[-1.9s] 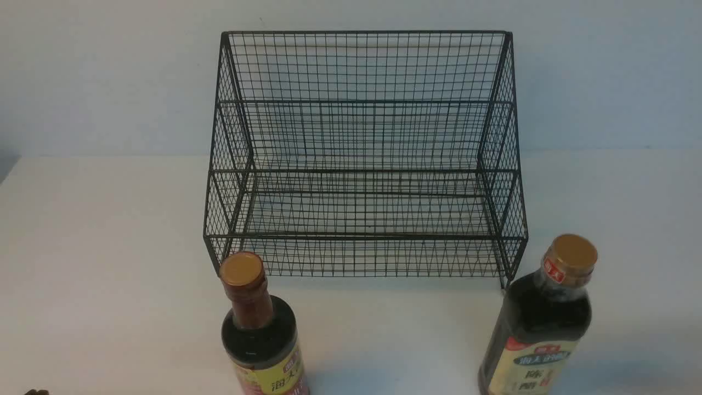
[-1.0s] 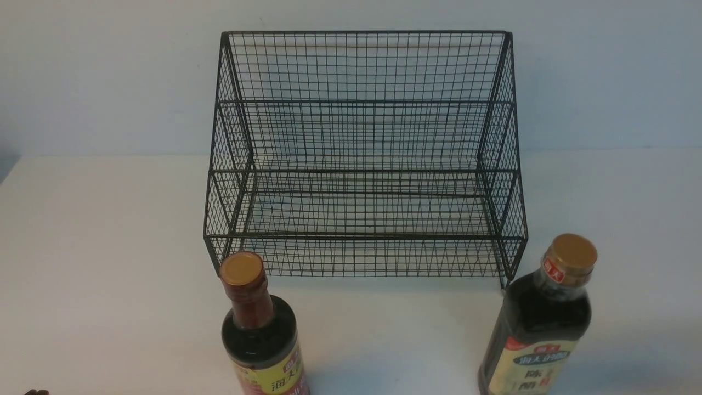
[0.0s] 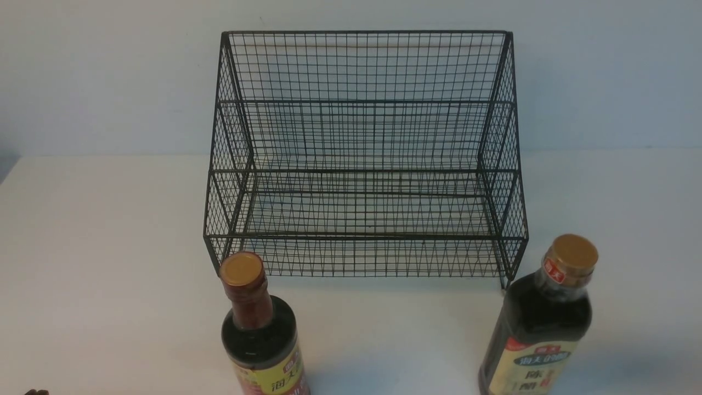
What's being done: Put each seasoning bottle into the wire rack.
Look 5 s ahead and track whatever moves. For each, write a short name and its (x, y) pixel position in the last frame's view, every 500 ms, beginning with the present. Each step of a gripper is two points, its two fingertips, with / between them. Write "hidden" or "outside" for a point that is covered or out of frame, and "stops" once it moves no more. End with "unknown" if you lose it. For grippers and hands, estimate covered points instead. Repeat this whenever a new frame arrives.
square dark vinegar bottle with cream label: (539, 326) (539, 326) (539, 326) (539, 326) (534, 346) (553, 320) (554, 205) (517, 124) (486, 72) (483, 138) (482, 147)
robot's right gripper: outside outside (586, 282)/(609, 263) (554, 269)/(588, 252) (535, 277)/(561, 260) (557, 300)/(573, 282) (597, 64)/(621, 46) outside outside (469, 65)/(488, 53) (473, 83)/(494, 74)

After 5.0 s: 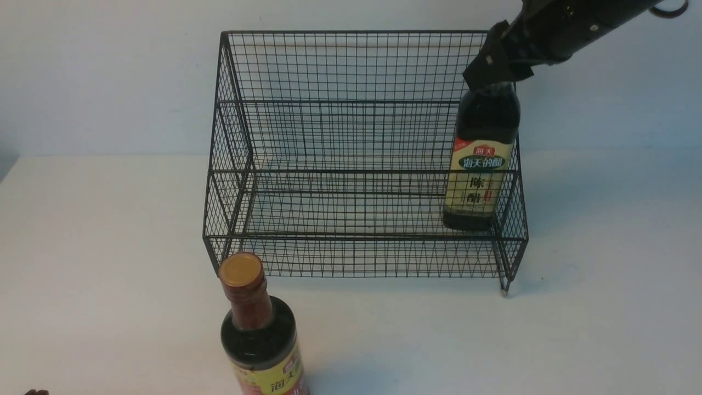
robot's right gripper: (473, 83)/(494, 74) (488, 95)/(518, 82) (541, 19)/(592, 0) outside outside outside outside outside outside outside outside

